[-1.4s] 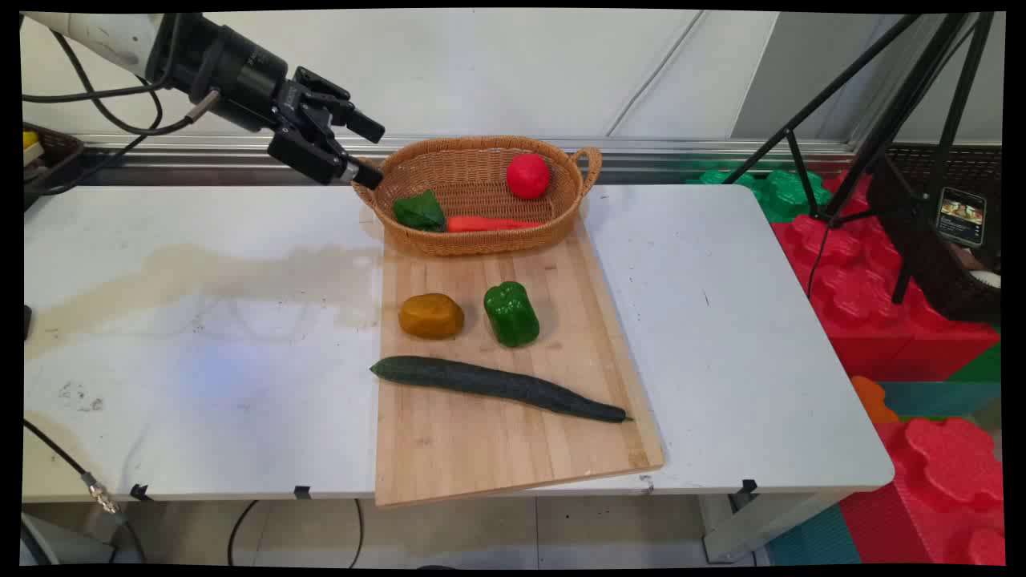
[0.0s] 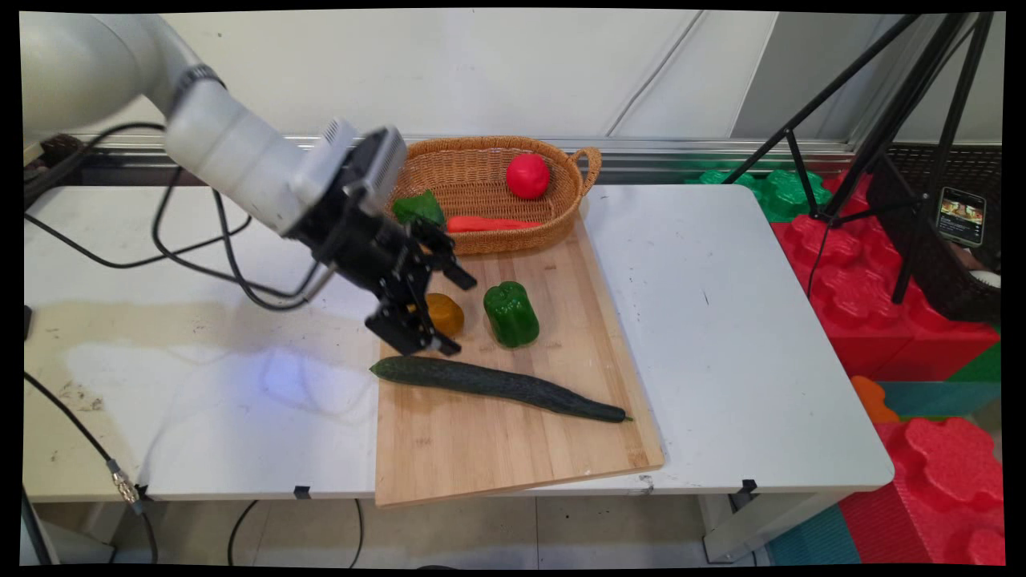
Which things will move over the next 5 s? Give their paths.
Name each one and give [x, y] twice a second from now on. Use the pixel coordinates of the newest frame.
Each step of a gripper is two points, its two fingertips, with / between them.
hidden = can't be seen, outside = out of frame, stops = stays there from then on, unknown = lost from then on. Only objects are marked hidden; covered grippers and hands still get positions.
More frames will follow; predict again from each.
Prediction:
dark green cucumber: [497, 385] [497, 385] [497, 385] [497, 385] [496, 389] [495, 390] [492, 381] [481, 356] [468, 303] [456, 237] [444, 171]
black robot gripper: [459, 351]/[475, 285] [471, 389]/[487, 324] [483, 410]/[498, 346] [495, 422]/[509, 359] [508, 415]/[518, 375] [511, 405]/[518, 380] [508, 395]/[514, 370] [497, 370]/[502, 345] [483, 317]/[487, 291] [470, 250]/[471, 225] [457, 184]/[456, 159]

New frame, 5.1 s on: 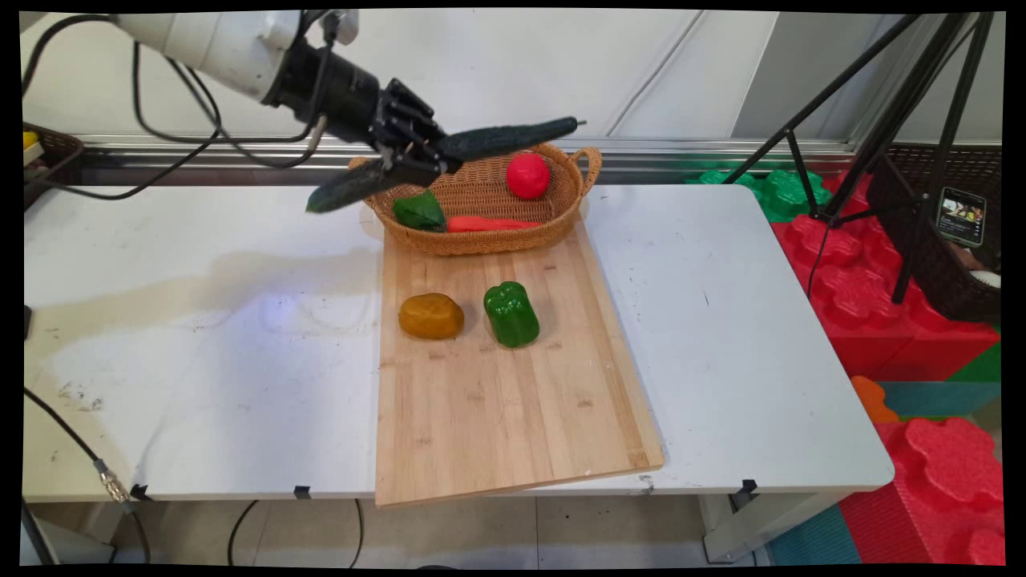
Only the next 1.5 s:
dark green cucumber: [441, 154] [465, 140] [482, 147] [491, 157]
black robot gripper: [454, 167]/[452, 141] [477, 154]/[476, 130] [489, 162]/[491, 139] [494, 171]/[497, 149]

